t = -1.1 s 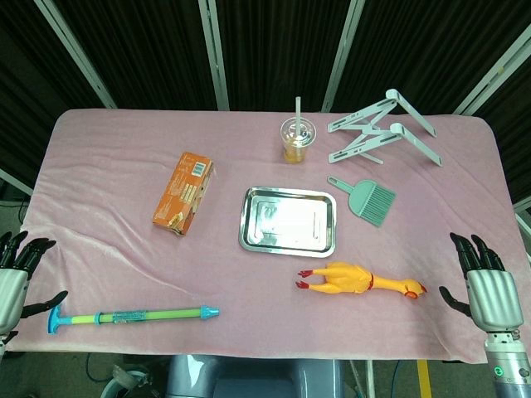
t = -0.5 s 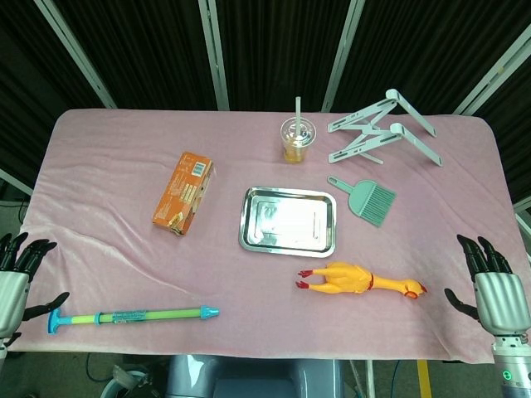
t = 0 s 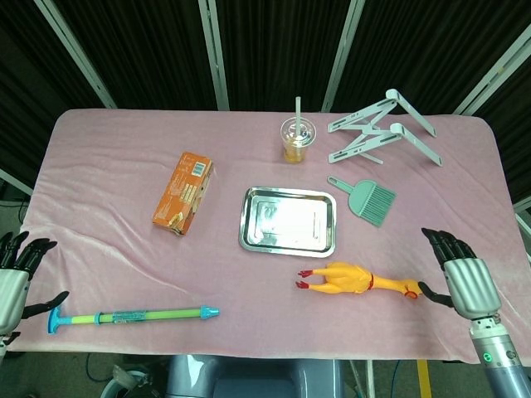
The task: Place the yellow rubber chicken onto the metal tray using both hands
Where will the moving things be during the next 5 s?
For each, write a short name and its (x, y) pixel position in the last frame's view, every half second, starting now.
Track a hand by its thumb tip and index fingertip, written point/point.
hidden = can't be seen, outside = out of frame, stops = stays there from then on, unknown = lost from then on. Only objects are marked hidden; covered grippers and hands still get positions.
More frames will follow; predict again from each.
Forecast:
yellow rubber chicken: (357, 280) (357, 280) (357, 280) (357, 280) (352, 278) (339, 276) (319, 275) (299, 276) (281, 282) (269, 282) (264, 282)
left hand: (68, 292)/(56, 243) (71, 287)/(62, 237) (75, 287)/(66, 238) (76, 289)/(67, 240) (76, 288)/(68, 241) (98, 286)/(94, 238) (155, 286)/(161, 233) (210, 291)/(224, 240) (245, 296)/(262, 245) (252, 292)/(267, 256) (252, 284)/(261, 262)
right hand: (419, 283)/(422, 229) (392, 294)/(383, 252) (395, 293)/(389, 261) (389, 295)/(385, 269) (381, 293)/(382, 278) (368, 292)/(373, 281) (351, 290)/(354, 278) (333, 290)/(335, 277) (315, 296)/(317, 283) (302, 297)/(304, 284) (295, 299)/(298, 288)

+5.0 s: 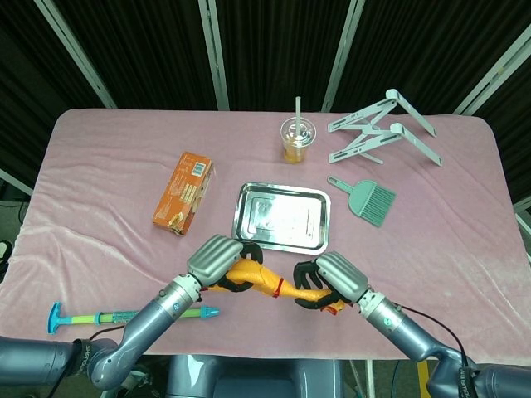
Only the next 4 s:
yellow rubber chicken: (264, 282) (265, 282) (272, 281) (287, 247) (289, 219) (285, 207) (291, 210) (291, 216) (290, 216)
left hand: (252, 284)/(261, 262) (251, 287)/(267, 246) (237, 287)/(254, 226) (207, 291)/(220, 232) (176, 297)/(184, 238) (168, 299)/(173, 240) (167, 298)/(172, 240) (153, 290)/(156, 232) (106, 265)/(102, 211)
right hand: (295, 299)/(298, 288) (296, 299)/(299, 287) (304, 294)/(307, 282) (316, 262)/(320, 251) (315, 233)/(320, 222) (308, 220)/(312, 207) (315, 222)/(313, 196) (331, 226)/(330, 187) (379, 211)/(377, 188)

